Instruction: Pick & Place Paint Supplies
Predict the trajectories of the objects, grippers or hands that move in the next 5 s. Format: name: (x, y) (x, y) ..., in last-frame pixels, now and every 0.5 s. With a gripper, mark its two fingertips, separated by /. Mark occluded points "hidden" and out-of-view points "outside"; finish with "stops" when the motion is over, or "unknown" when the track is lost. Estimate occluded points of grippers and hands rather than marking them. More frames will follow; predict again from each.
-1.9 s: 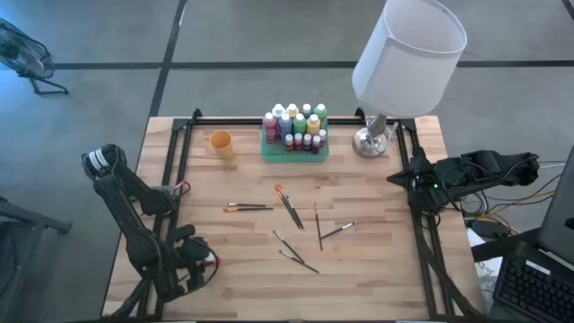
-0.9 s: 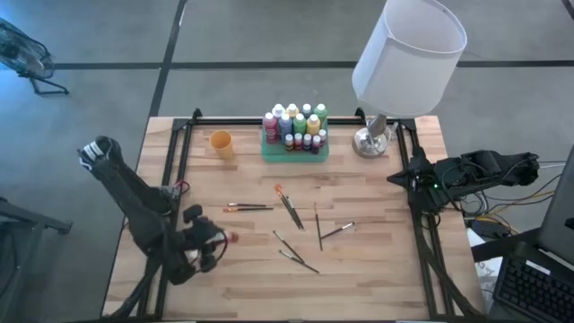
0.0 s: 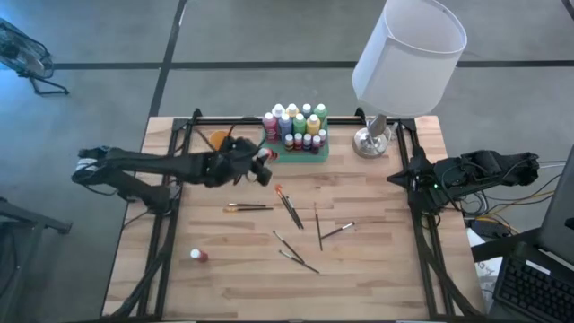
small red paint bottle: (268, 154) (274, 146) (277, 143) (276, 141) hidden hidden hidden hidden hidden hidden hidden
robot's left gripper: (262, 149)/(267, 154) (268, 140)/(274, 144) (270, 136)/(276, 140) (269, 134)/(275, 137) (270, 133)/(276, 136) (273, 131)/(279, 134) (271, 131)/(278, 134) (273, 135)/(279, 138) (276, 135)/(282, 137) stops

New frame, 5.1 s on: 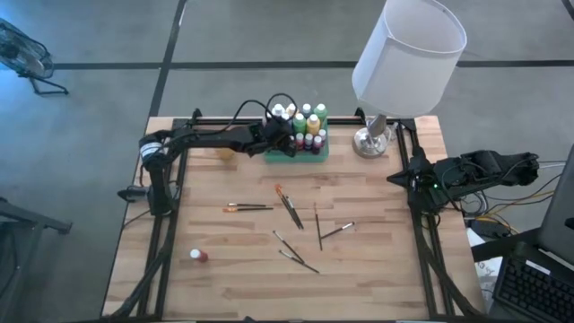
robot's left gripper: (277, 133)/(286, 137) (278, 127)/(286, 131) (288, 121)/(297, 126) (293, 113)/(301, 120) (289, 114)/(297, 122) (287, 125)/(295, 133) (280, 139)/(288, 148) (271, 164)/(278, 174) (253, 195)/(260, 206) (233, 229)/(239, 242) (214, 260)/(217, 270)

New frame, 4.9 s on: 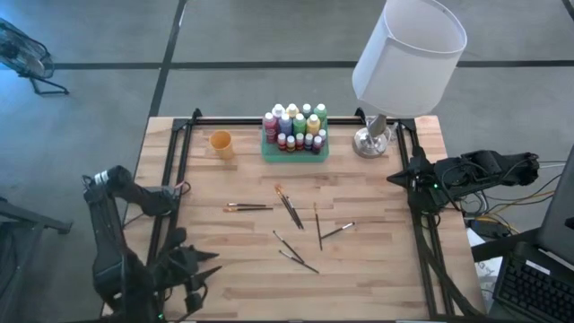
robot's left gripper: (218, 255)/(221, 266) (197, 274)/(200, 282) (181, 266)/(187, 271) (181, 258)/(195, 266) (183, 254)/(196, 262) (189, 249)/(202, 256) (189, 248)/(201, 255) (192, 246)/(204, 254) stops

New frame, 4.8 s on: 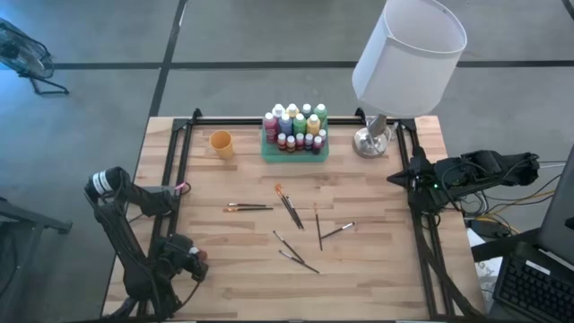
small pinkish-red paint bottle: (198, 254) (203, 252) (211, 248) (233, 232) (251, 210) (269, 195) (274, 177) hidden hidden hidden hidden
robot's left gripper: (194, 248)/(200, 252) (194, 249)/(200, 253) (206, 242)/(212, 247) (229, 225)/(235, 230) (249, 206)/(255, 211) (267, 188)/(273, 193) (271, 171)/(277, 175) (269, 151)/(276, 154) (265, 136)/(271, 139) stops

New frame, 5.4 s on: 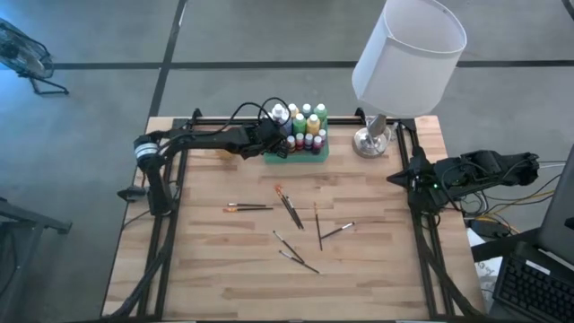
robot's left gripper: (268, 136)/(274, 139) (268, 135)/(275, 138) (268, 136)/(276, 139) (270, 130)/(280, 135) (277, 129)/(286, 135) (294, 147)/(297, 152) (295, 154)/(295, 154) (292, 151)/(292, 152) (292, 149)/(292, 149) (291, 145)/(291, 145) (292, 143)/(292, 143)

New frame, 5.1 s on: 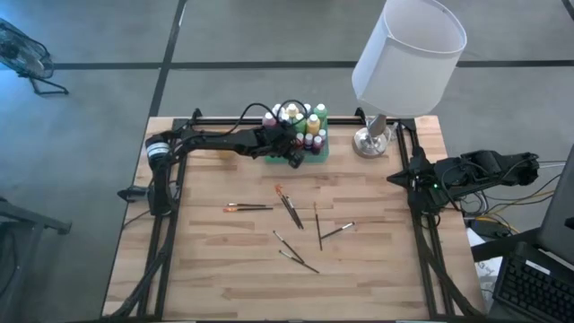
robot's left gripper: (292, 146)/(292, 146) (307, 151)/(307, 152) (319, 152)/(319, 152) (317, 146)/(317, 146) (316, 146)/(316, 146) (319, 150)/(319, 150) (300, 153)/(300, 153) (260, 156)/(260, 157) (248, 154)/(248, 154) (247, 149)/(247, 149) (241, 135)/(241, 135)
robot's right gripper: (387, 180)/(387, 180) (387, 180)/(387, 180) (387, 180)/(387, 180) (387, 180)/(387, 180) (387, 180)/(387, 180) (387, 180)/(387, 180) (387, 180)/(387, 180) (387, 180)/(387, 180) (378, 171)/(378, 171) (352, 159)/(352, 159) (329, 148)/(329, 148)

